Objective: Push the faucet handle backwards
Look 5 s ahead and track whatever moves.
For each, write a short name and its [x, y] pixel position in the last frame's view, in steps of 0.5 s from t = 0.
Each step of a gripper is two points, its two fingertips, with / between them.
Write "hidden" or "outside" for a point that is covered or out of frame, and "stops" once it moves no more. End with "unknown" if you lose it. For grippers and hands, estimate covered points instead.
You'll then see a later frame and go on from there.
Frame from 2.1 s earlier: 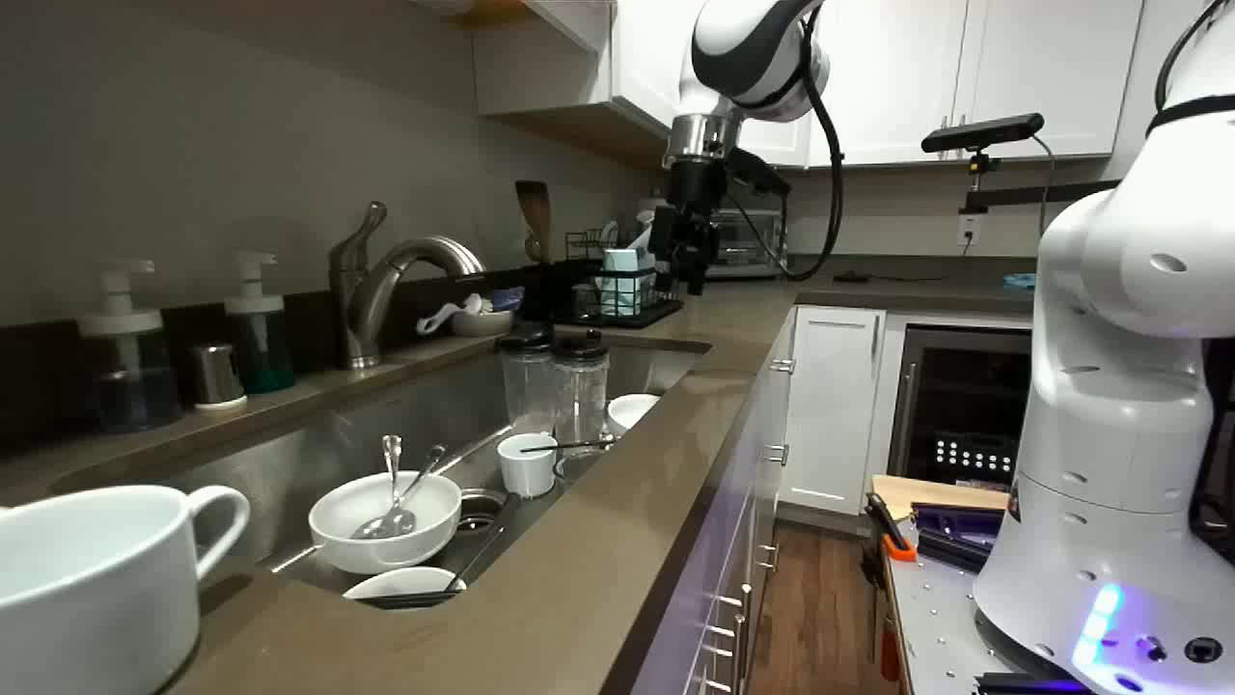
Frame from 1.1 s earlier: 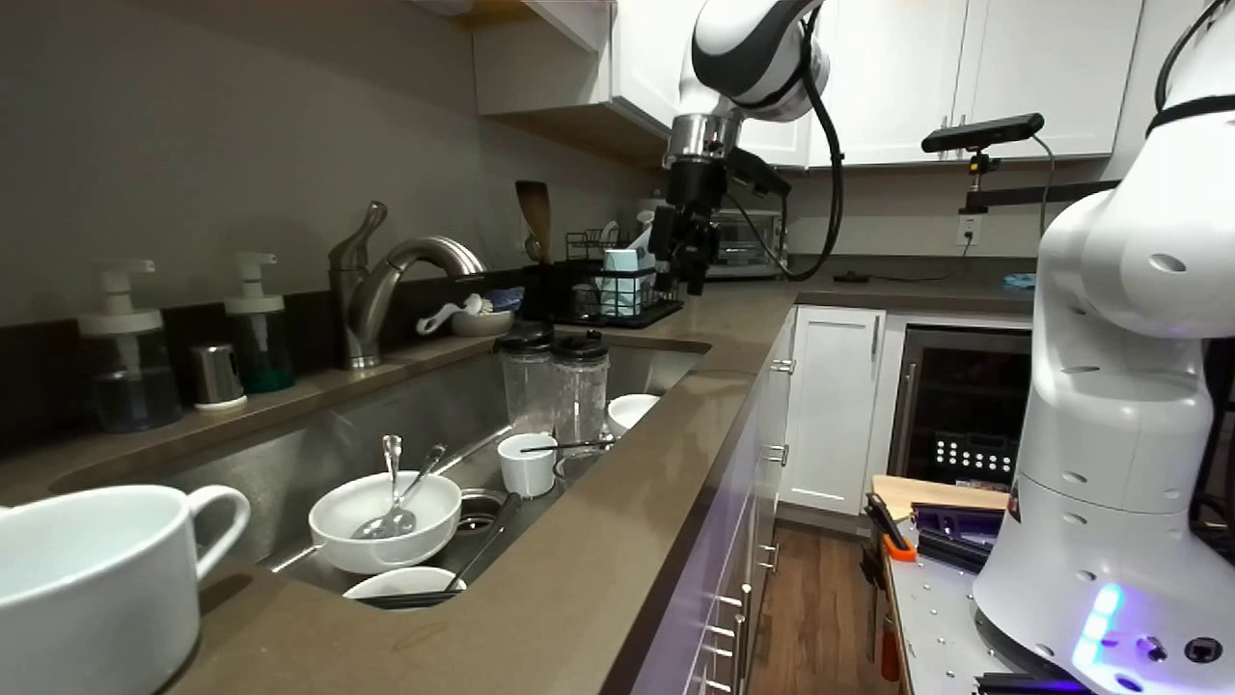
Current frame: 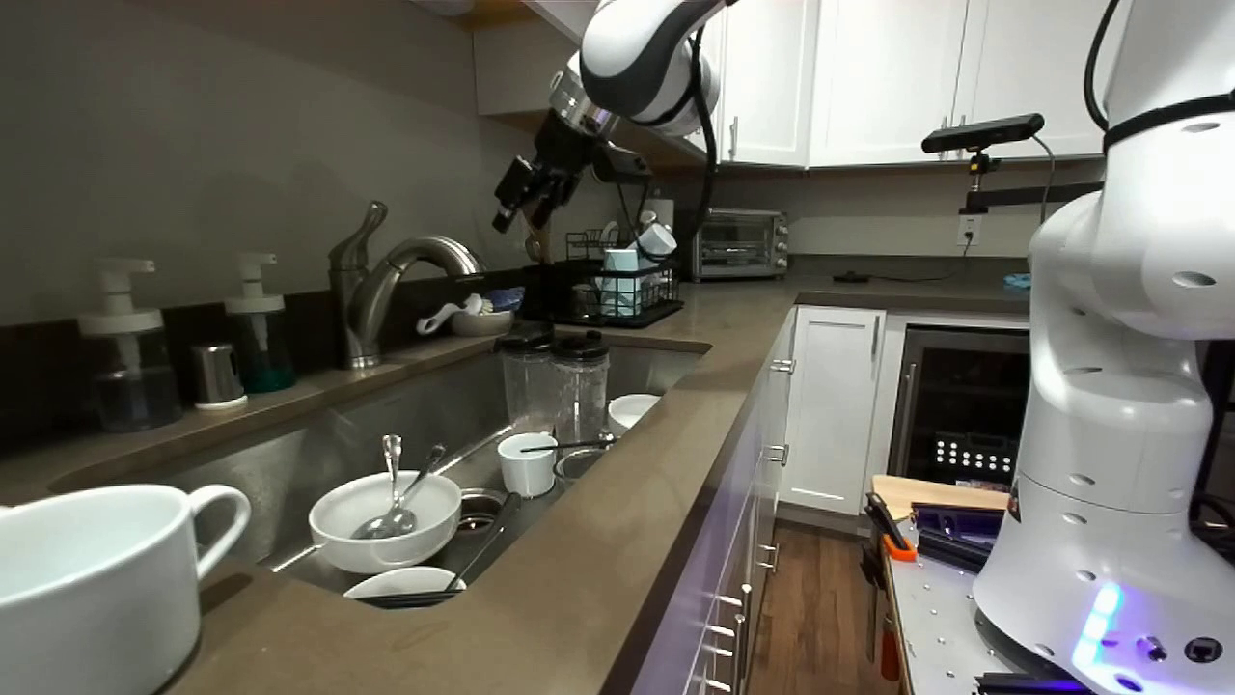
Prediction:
gripper: [534, 227]/[499, 230] [455, 209]/[420, 213] [417, 222]/[399, 225] [393, 234]/[393, 234] [387, 232]/[386, 232] [386, 232]/[385, 232] [382, 229]/[381, 229] [374, 231]/[374, 232] [375, 230]/[374, 230] [382, 227]/[382, 228] [385, 219]/[384, 220]

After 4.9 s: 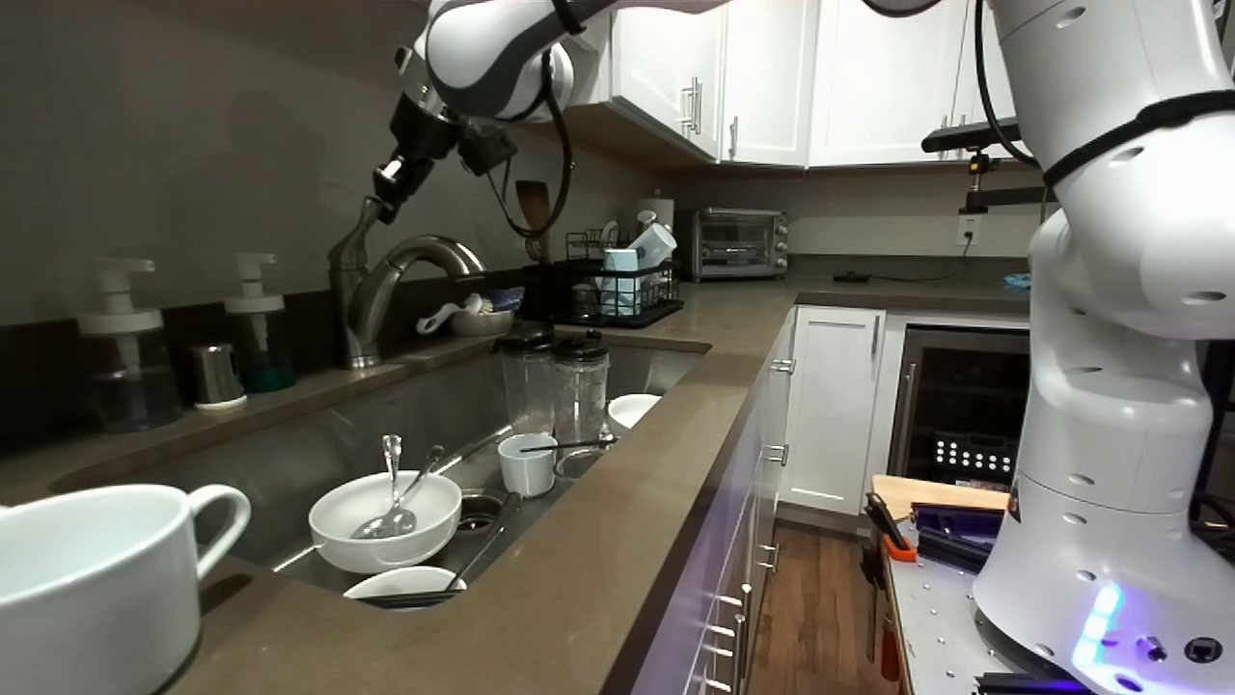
gripper: [385, 221]/[384, 221] [403, 225]/[403, 225] [395, 233]/[395, 233] [390, 234]/[389, 235] [385, 249]/[384, 249] [378, 248]/[377, 248] [370, 236]/[370, 236] [371, 230]/[370, 230] [383, 246]/[383, 246] [385, 238]/[384, 238] [381, 231]/[381, 231]

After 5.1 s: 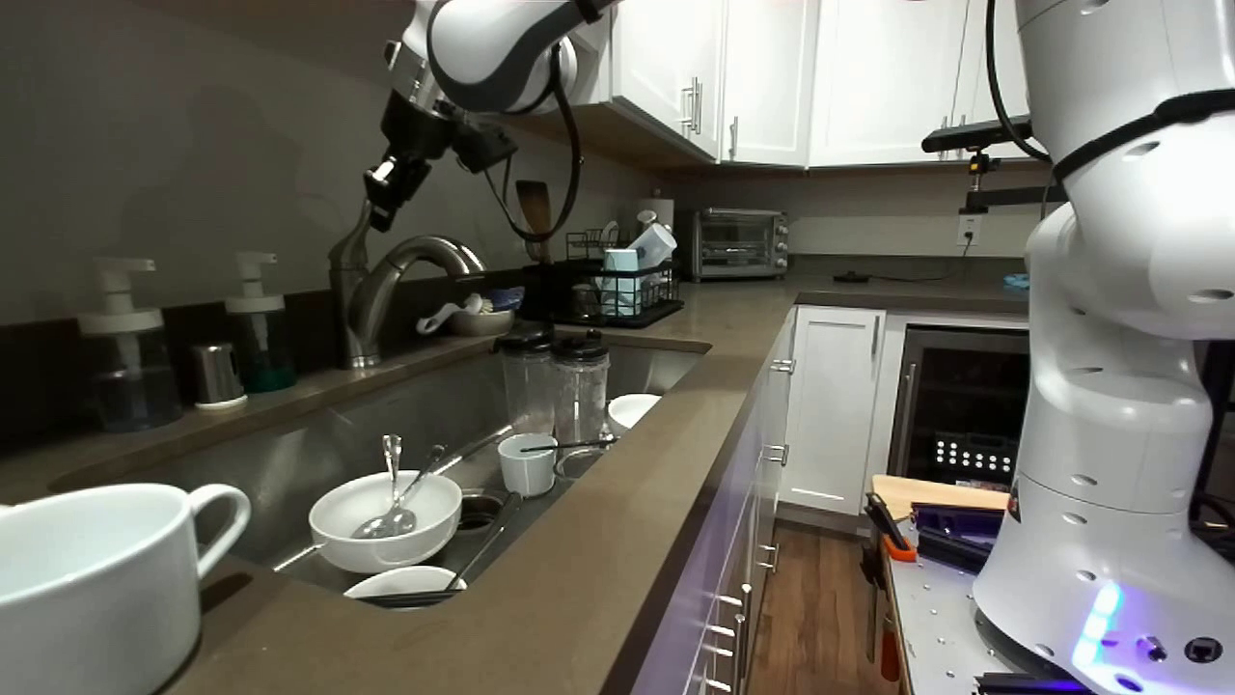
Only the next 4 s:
gripper: [380, 229]/[380, 229] [379, 231]/[378, 231] [379, 232]/[378, 232] [375, 229]/[375, 229] [367, 224]/[366, 224] [364, 222]/[363, 222] [371, 226]/[370, 226] [412, 243]/[411, 244] [451, 230]/[450, 231]

